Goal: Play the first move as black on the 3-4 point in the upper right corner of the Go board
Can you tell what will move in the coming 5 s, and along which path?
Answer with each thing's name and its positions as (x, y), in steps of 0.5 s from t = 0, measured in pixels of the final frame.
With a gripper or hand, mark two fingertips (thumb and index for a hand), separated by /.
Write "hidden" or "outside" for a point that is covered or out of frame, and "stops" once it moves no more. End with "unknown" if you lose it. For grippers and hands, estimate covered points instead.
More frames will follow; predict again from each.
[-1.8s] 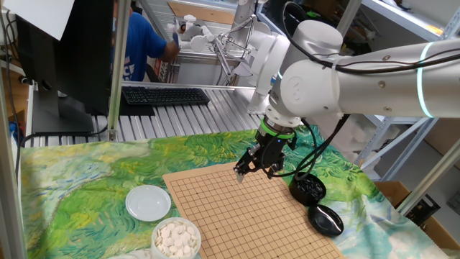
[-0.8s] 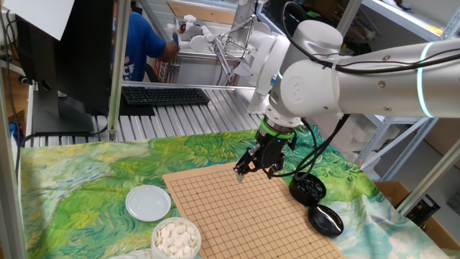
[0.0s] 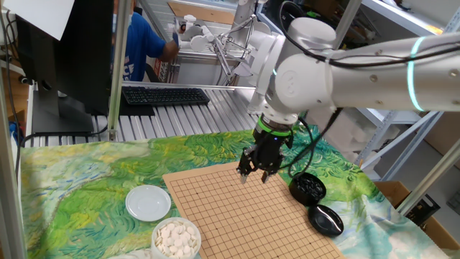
gloved human hand: (178, 26)/(183, 28) (178, 26)/(183, 28) (178, 25)/(184, 28) (180, 25)/(186, 27) (185, 25)/(190, 27) (189, 24)/(195, 27) (194, 22)/(200, 25) (198, 22)/(204, 25) (200, 22)/(207, 25) (201, 22)/(207, 26) (196, 19)/(202, 22)
gripper: (241, 182)/(263, 182) (250, 183)/(254, 184) (252, 183)/(252, 183) (254, 181)/(254, 181) (262, 178)/(262, 178) (271, 173)/(271, 173) (278, 167)/(278, 167) (287, 159)/(287, 159) (291, 159)/(291, 159) stops

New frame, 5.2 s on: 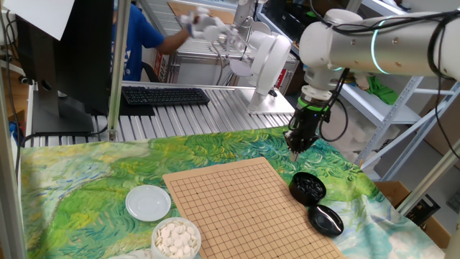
gloved human hand: (191, 17)/(197, 19) (169, 11)/(175, 13) (165, 13)/(171, 16) (169, 15)/(174, 18) (174, 16)/(180, 19) (178, 14)/(184, 17) (179, 17)/(185, 20) (180, 20)/(185, 22) (180, 22)/(186, 25) (180, 25)/(186, 28) (181, 27)/(187, 30)
gripper: (292, 160)/(292, 160) (292, 160)/(292, 160) (292, 159)/(292, 159) (296, 154)/(296, 154) (304, 151)/(304, 151) (311, 148)/(311, 148) (311, 153)/(311, 153) (311, 158)/(311, 158) (316, 166)/(316, 166) (317, 171)/(317, 171) (318, 174)/(318, 174)

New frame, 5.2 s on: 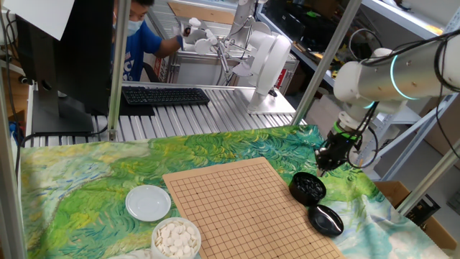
gloved human hand: (182, 28)/(188, 31) (182, 30)/(188, 33) (181, 32)/(187, 36) (180, 34)/(186, 37) (180, 35)/(186, 38) stops
gripper: (318, 174)/(318, 174) (314, 178)/(319, 178) (313, 181)/(317, 181) (311, 183)/(315, 183) (311, 185)/(312, 185) (309, 186)/(313, 186) (308, 187)/(312, 187) (307, 188)/(312, 189) stops

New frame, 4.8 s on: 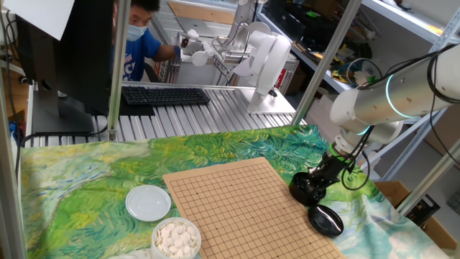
black Go stone: (308, 194) (310, 190) (311, 187) (311, 185) (306, 180) (300, 176) (295, 172) (289, 168) (290, 163) stops
gloved human hand: (179, 39)/(185, 42) (180, 36)/(185, 40) (180, 34)/(185, 37) (179, 32)/(185, 36) (175, 29)/(181, 32) (172, 27)/(178, 30) (169, 25)/(175, 28) (167, 24)/(173, 26) (167, 21)/(173, 24) (167, 20)/(174, 23) (172, 21)/(178, 24)
gripper: (307, 191)/(311, 192) (308, 191)/(310, 191) (311, 187)/(311, 187) (312, 184)/(313, 184) (311, 182)/(312, 182) (306, 176)/(307, 176) (299, 172)/(299, 172) (291, 167)/(292, 167) (289, 164)/(290, 165) (289, 160)/(290, 160) (290, 160)/(290, 161)

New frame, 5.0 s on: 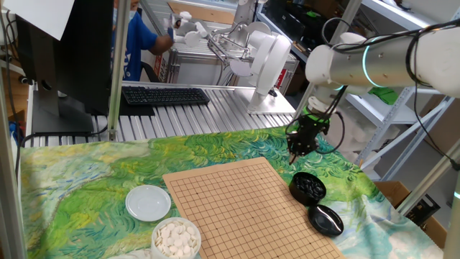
gloved human hand: (172, 21)/(178, 24) (171, 19)/(177, 22) (167, 19)/(173, 22) (167, 19)/(173, 22) (167, 19)/(173, 22) (167, 19)/(173, 22) (173, 17)/(179, 19) (183, 18)/(188, 21) (195, 22)/(201, 25) stops

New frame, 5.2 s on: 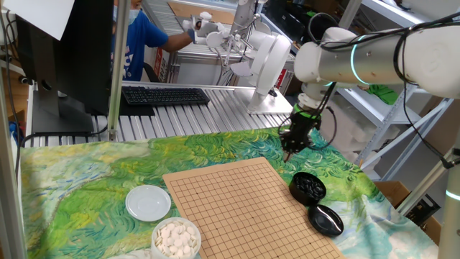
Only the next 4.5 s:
black Go stone: (285, 161) (275, 162) (272, 162) (269, 162) (268, 163) (268, 164) (268, 166) (268, 168) (268, 171) (268, 172)
gloved human hand: (193, 22)/(199, 24) (188, 22)/(194, 25) (187, 22)/(192, 25) (186, 24)/(191, 27) (185, 24)/(191, 28) (185, 25)/(191, 29) (185, 27)/(190, 30) (185, 29)/(191, 32) stops
gripper: (285, 159)/(286, 159) (276, 160)/(277, 160) (271, 159)/(272, 159) (269, 159)/(270, 159) (268, 159)/(268, 160) (267, 161)/(268, 161) (268, 162)/(269, 162) (268, 165)/(269, 165) (268, 168)/(268, 168) (267, 169)/(268, 169)

